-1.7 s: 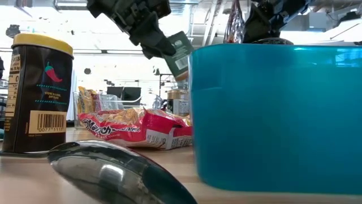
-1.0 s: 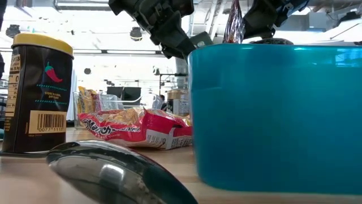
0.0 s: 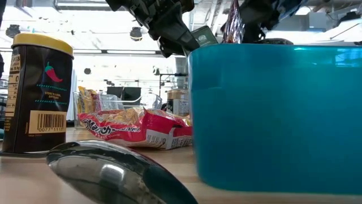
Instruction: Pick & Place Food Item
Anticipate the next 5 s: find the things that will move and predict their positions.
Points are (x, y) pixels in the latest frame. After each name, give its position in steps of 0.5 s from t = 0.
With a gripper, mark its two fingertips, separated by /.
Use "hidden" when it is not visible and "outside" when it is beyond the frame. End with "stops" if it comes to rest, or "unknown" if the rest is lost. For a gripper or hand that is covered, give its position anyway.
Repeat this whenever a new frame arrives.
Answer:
dark green rectangular tin: (205, 51) (204, 52) (208, 50) (209, 52) (207, 53) (207, 53) (207, 53) (207, 53) (212, 48) (236, 33) (272, 13)
robot's left gripper: (197, 56)/(197, 49) (197, 56)/(197, 50) (199, 54)/(199, 47) (200, 53)/(200, 46) (198, 55)/(198, 48) (198, 55)/(198, 49) (198, 56)/(198, 49) (198, 58)/(198, 46) (190, 54)/(189, 41) (188, 34)/(185, 19) (188, 34)/(186, 19)
robot's right gripper: (220, 35)/(220, 48) (209, 35)/(210, 46) (207, 29)/(208, 42) (201, 38)/(202, 50) (198, 39)/(199, 49) (198, 41)/(199, 47) (198, 41)/(199, 47) (199, 41)/(200, 47) (202, 43)/(203, 49) (224, 19)/(224, 26) outside/(253, 4)

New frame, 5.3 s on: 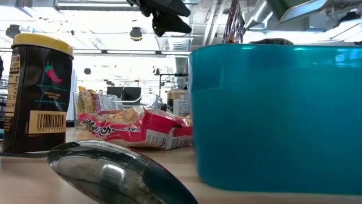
dark green rectangular tin: (294, 1) (320, 0) (331, 7) (322, 15) (318, 34) (313, 51) (305, 57) (296, 62) (297, 69) (299, 76) (302, 85)
robot's left gripper: (190, 31)/(188, 16) (195, 25)/(193, 9) stops
robot's right gripper: outside outside outside outside outside/(297, 4) (309, 9)/(288, 28) (299, 27)/(281, 43) (291, 34)/(275, 48) (286, 39)/(269, 55) (288, 52)/(269, 69) (284, 52)/(264, 71)

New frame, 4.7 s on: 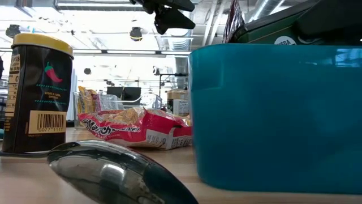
dark green rectangular tin: (300, 79) (303, 89) (307, 100) stops
robot's left gripper: (193, 26)/(192, 10) (193, 26)/(192, 10) (193, 26)/(192, 10) (193, 26)/(192, 10) (191, 29)/(190, 13) (190, 30)/(191, 12) (172, 38)/(170, 15) (133, 51)/(129, 28) (129, 37)/(125, 30) (116, 27)/(109, 19) outside
robot's right gripper: (287, 53)/(267, 70) (286, 52)/(264, 73) (289, 55)/(267, 74) (292, 37)/(270, 59) (297, 31)/(271, 57) outside outside outside outside outside outside

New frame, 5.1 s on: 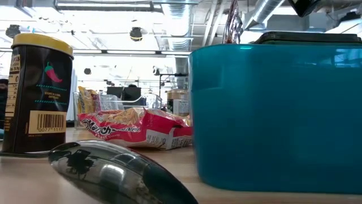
robot's left gripper: outside outside outside (51, 20)/outside (24, 58)/outside (21, 88)/outside (22, 103)/outside (34, 112)/outside (55, 100)/outside (58, 114)/outside (69, 124)/(15, 126)

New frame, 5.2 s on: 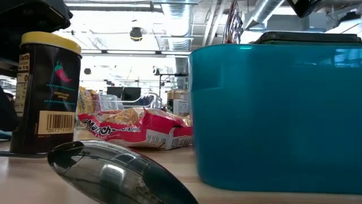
black spice can with yellow lid: (47, 93) (47, 93) (46, 93) (46, 93) (46, 93) (48, 75) (81, 41) (123, 17) (154, 18) (183, 26) (186, 30)
robot's left gripper: (71, 123)/(15, 126) (73, 122)/(22, 124) (69, 122)/(30, 123) (68, 121)/(31, 123) (68, 121)/(31, 123) (68, 121)/(32, 122) (93, 61)/(69, 40) (138, 54)/(130, 36) (156, 48)/(150, 29) (191, 49)/(189, 30) (194, 53)/(192, 35)
robot's right gripper: outside outside outside outside outside outside outside outside (220, 22)/(220, 22) (221, 24)/(221, 24) (221, 21)/(221, 24)

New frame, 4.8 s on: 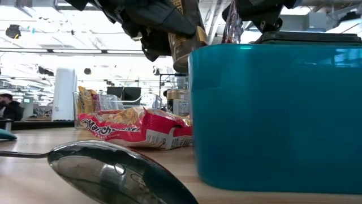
robot's right gripper: (222, 24)/(222, 24) (216, 2)/(217, 22) outside/(210, 21) (194, 7)/(198, 34) (185, 5)/(190, 33) outside/(185, 27) (179, 2)/(184, 33) (180, 4)/(183, 31) (178, 2)/(182, 33) (175, 4)/(181, 37) (170, 9)/(176, 40)

